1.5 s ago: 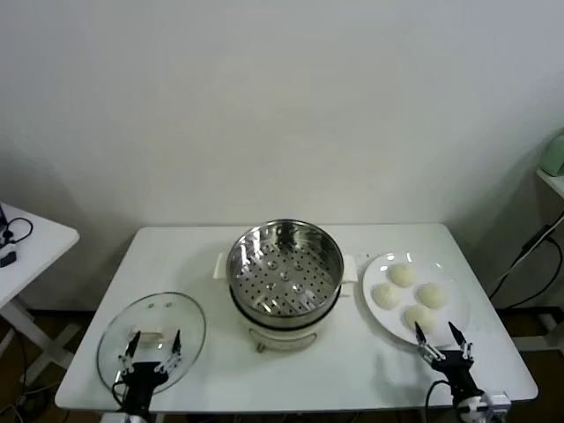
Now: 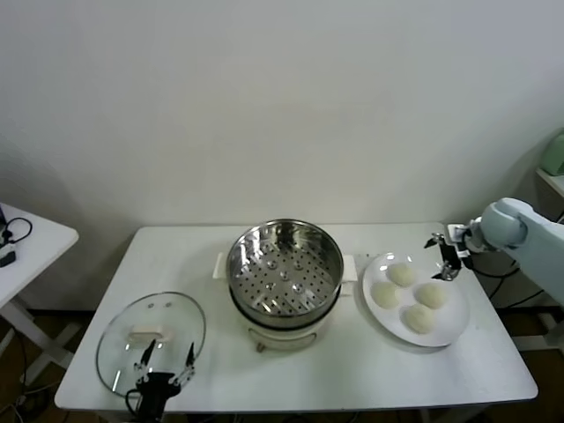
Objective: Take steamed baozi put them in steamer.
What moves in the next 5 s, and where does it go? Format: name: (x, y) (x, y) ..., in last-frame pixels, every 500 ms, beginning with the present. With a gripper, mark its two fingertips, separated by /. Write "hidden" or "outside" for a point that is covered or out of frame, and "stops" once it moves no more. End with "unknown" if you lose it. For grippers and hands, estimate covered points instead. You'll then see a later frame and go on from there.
white steamed baozi: (402, 275) (401, 275) (401, 274) (389, 239) (364, 223) (320, 235) (289, 246) (284, 252) stops
robot's left gripper: (153, 343)/(190, 345) (148, 345)/(185, 347) (143, 349)/(180, 350) (137, 352)/(175, 352) (136, 355)/(175, 355) (135, 356)/(173, 357) (133, 359)/(171, 359) (128, 360)/(167, 361) (132, 361)/(171, 362) (137, 363)/(176, 365) (136, 368)/(175, 370)
robot's right gripper: (421, 252)/(428, 281) (403, 258)/(412, 285) (401, 262)/(408, 284) (392, 234)/(402, 254) (330, 194)/(351, 212) (287, 227)/(311, 237) (276, 247)/(299, 254) (268, 239)/(299, 248) (337, 220)/(362, 243) (387, 264)/(399, 294) (382, 278)/(389, 307)

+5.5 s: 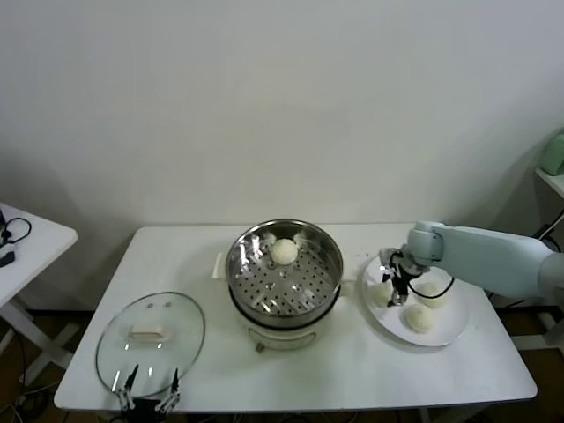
white steamed baozi: (384, 294) (383, 276) (348, 226) (281, 246) (262, 265) (255, 273) stops
white steamed baozi: (420, 318) (420, 318) (420, 318) (420, 318) (420, 318) (420, 318) (420, 318) (420, 318) (420, 318) (417, 308) (393, 262)
robot's right gripper: (382, 282)/(386, 306) (379, 258)/(384, 283) (334, 214)/(339, 242) (273, 242)/(280, 269) (252, 262)/(258, 287) (260, 249)/(269, 279) (367, 249)/(378, 281) (407, 290)/(420, 322) (414, 303)/(425, 333) (415, 300)/(424, 325) (386, 245)/(402, 270)

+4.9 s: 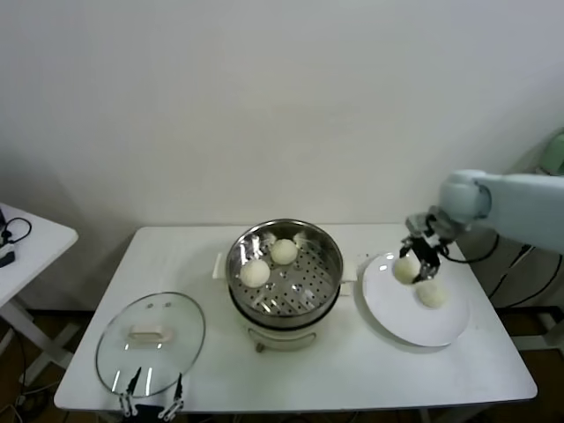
white steamed baozi: (407, 270) (338, 230) (302, 275) (287, 296) stops
white steamed baozi: (431, 295) (431, 295) (431, 295) (431, 295) (431, 295) (431, 295) (431, 295) (430, 295) (405, 262) (364, 237) (324, 252)
robot's right gripper: (396, 256)/(410, 281) (320, 226)/(345, 247) (278, 280)/(307, 289) (268, 294)/(301, 301) (306, 249)/(340, 266) (412, 244)/(434, 273) (429, 270)/(443, 300) (427, 286)/(436, 309) (415, 264)/(421, 281) (355, 227)/(361, 248) (316, 246)/(323, 266)

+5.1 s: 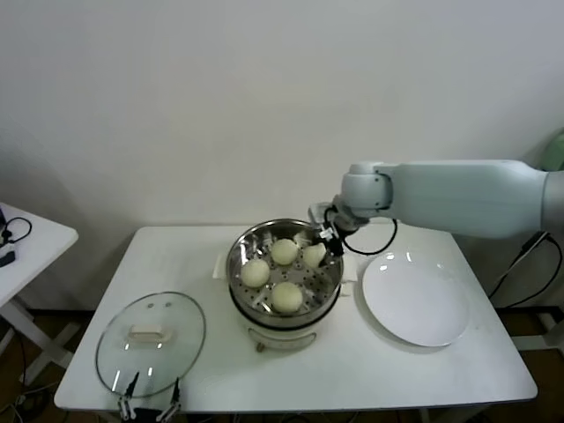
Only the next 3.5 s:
white steamed baozi: (316, 256) (305, 265) stops
robot's left gripper: (137, 376)/(175, 380) (135, 374)/(174, 378) (136, 374)/(174, 379) (139, 365)/(178, 369) (146, 348)/(185, 351) (148, 339)/(187, 341) (149, 336)/(188, 336) (152, 332)/(192, 333)
robot's right gripper: (314, 250)/(320, 270) (301, 256)/(309, 281) (309, 243)/(318, 275) (326, 202)/(320, 235) (370, 188)/(347, 211) (400, 222)/(369, 234) (429, 306)/(395, 308) (437, 327)/(403, 325)

